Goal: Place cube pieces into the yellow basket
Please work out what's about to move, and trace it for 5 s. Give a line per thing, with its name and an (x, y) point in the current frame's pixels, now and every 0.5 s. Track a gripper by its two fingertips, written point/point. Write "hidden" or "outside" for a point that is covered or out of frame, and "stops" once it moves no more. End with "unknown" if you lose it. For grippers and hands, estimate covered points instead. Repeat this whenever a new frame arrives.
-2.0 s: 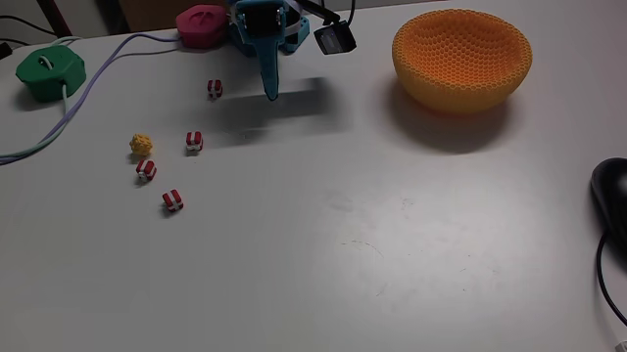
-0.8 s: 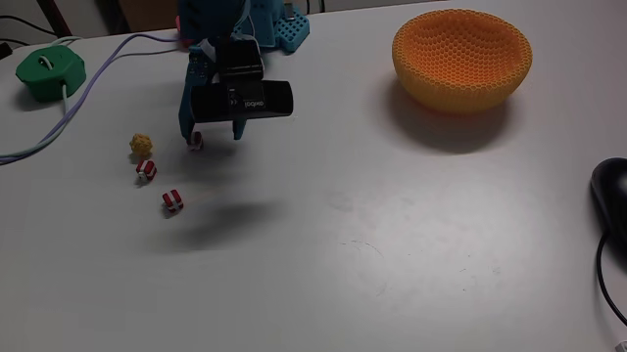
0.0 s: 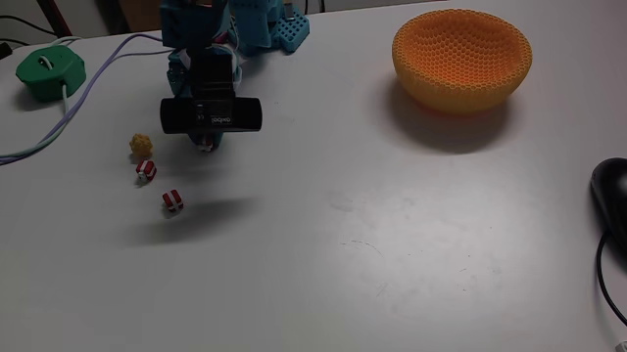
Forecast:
red and white cube: (206, 142) (299, 93) (439, 53) (467, 76) (458, 75) stops
red and white cube: hidden hidden (212, 87) (213, 87) (215, 88) hidden hidden hidden (252, 82) (361, 53) (450, 44)
blue robot gripper: (198, 146)/(216, 148) (290, 99)/(307, 95) (416, 43)/(437, 26) (351, 51)/(395, 29) (231, 68)/(288, 61) (216, 77)/(264, 73) (202, 86)/(241, 85) (204, 91)/(234, 91) (231, 90)/(255, 87) (355, 64)/(370, 54) (411, 53)/(432, 36)

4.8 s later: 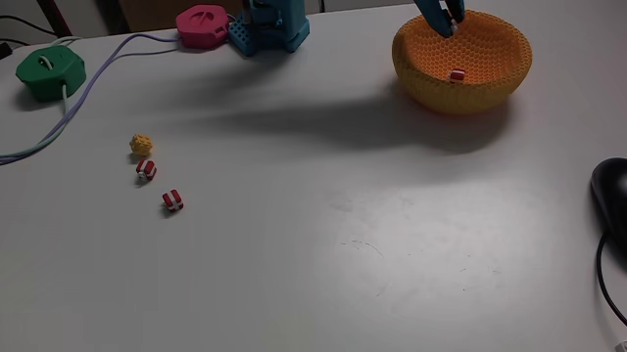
red and white cube: (451, 24) (448, 74) stops
yellow knobbly cube: (141, 145) (141, 145) (141, 145) (143, 146) (145, 147) (178, 136) (335, 75) (438, 47) (462, 66) (466, 70) (466, 70)
red and white cube: (172, 200) (172, 200) (172, 200) (172, 200) (172, 200) (172, 200) (172, 200) (172, 200) (172, 200) (172, 200) (183, 191)
blue robot gripper: (447, 37)/(459, 22) (359, 76)/(392, 59) (147, 97)/(196, 101) (113, 116)/(157, 122) (124, 134)/(157, 137) (164, 138)/(187, 137) (326, 85)/(340, 78) (371, 66)/(393, 57) (244, 100)/(297, 94) (156, 163)/(213, 162) (157, 177)/(203, 175)

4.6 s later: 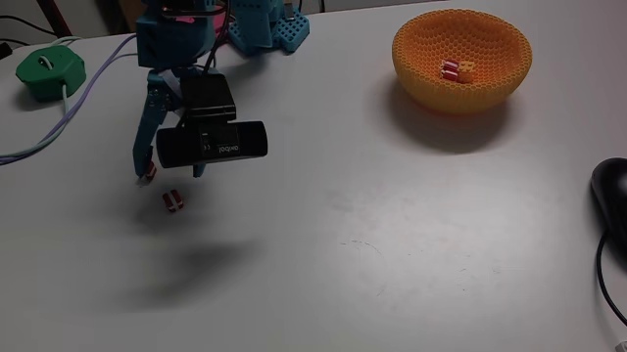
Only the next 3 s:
red and white cube: (172, 200) (185, 189) (199, 177) (338, 86) (444, 52) (460, 74) (463, 79)
blue robot gripper: (140, 177)/(197, 177) (162, 177)/(204, 175) (183, 176)/(212, 172) (332, 92)/(346, 85) (433, 45)/(444, 28) (239, 87)/(283, 83) (103, 130)/(163, 138)

